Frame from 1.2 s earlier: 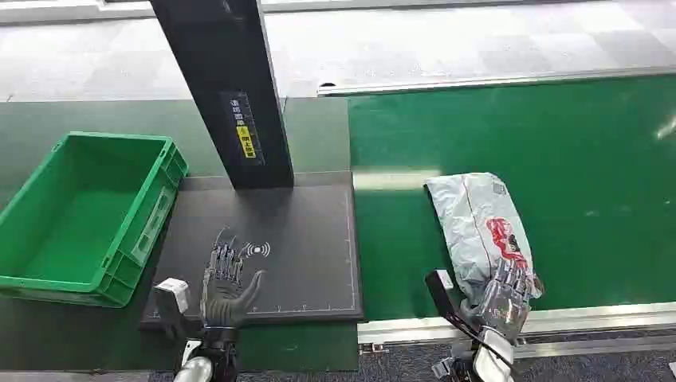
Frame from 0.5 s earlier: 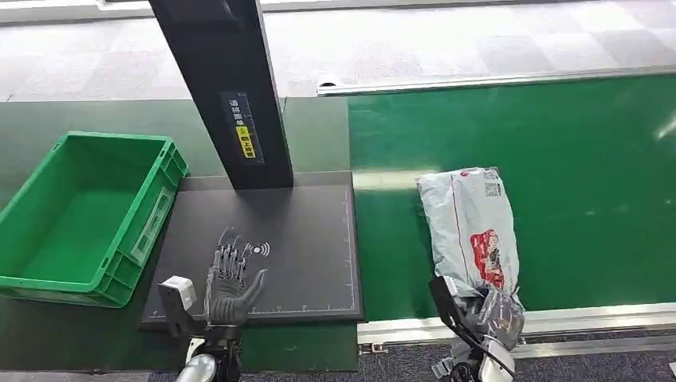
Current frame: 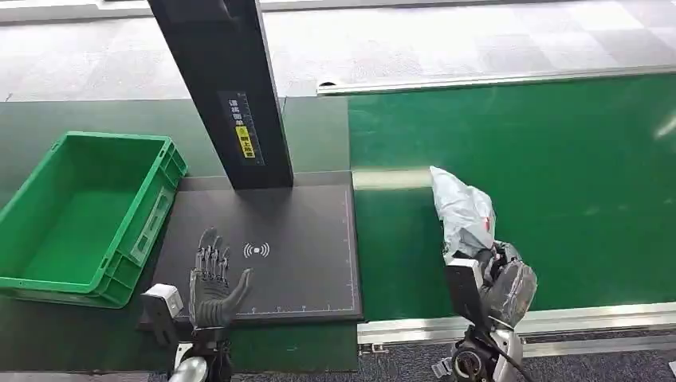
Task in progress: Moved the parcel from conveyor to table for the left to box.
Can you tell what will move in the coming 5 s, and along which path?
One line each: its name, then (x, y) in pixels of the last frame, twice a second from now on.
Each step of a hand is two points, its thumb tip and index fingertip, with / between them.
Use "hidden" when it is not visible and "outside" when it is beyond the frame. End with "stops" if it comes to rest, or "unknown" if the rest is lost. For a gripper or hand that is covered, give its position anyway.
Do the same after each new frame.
white plastic parcel with red print: (468, 223) (383, 195) (317, 198) (280, 205) (277, 220) (279, 225) (275, 218) (272, 211) (270, 198) (270, 181) (217, 158)
left robot hand: (249, 269)/(218, 234) (217, 255)/(174, 221) (189, 233)/(138, 199) (176, 221)/(119, 186) (202, 216)/(146, 170) (236, 214)/(193, 164) (262, 214)/(237, 169) (288, 214)/(282, 174) (294, 209)/(291, 174) (286, 202)/(276, 170) (232, 182)/(216, 154)
right robot hand: (468, 256)/(487, 246) (411, 225)/(428, 202) (318, 226)/(336, 192) (260, 234)/(267, 188) (255, 238)/(270, 174) (288, 237)/(320, 165) (334, 233)/(378, 164) (381, 230)/(435, 163) (405, 231)/(465, 166) (414, 233)/(477, 173) (420, 235)/(485, 175)

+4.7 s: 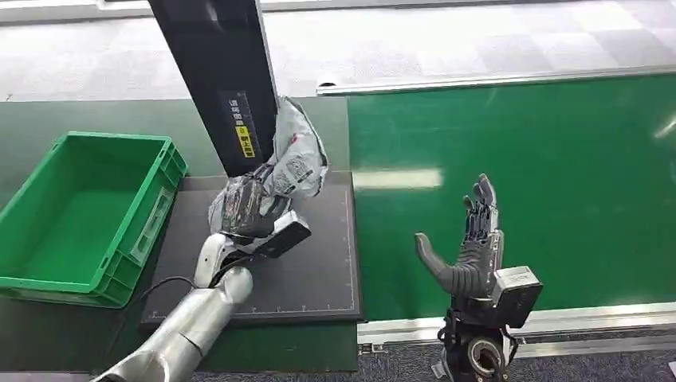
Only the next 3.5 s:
white plastic parcel with red print: (270, 174) (181, 148) (91, 121) (48, 141) (63, 190) (68, 207) (71, 216) (72, 221)
plain white plastic parcel: hidden hidden hidden (669, 174) (667, 186) (663, 195) (659, 199) (657, 202)
left robot hand: (283, 198)/(270, 169) (199, 172)/(180, 145) (114, 145)/(89, 121) (78, 152)/(55, 130) (102, 182)/(84, 150) (109, 184)/(91, 146) (160, 200)/(140, 161) (226, 222)/(203, 184)

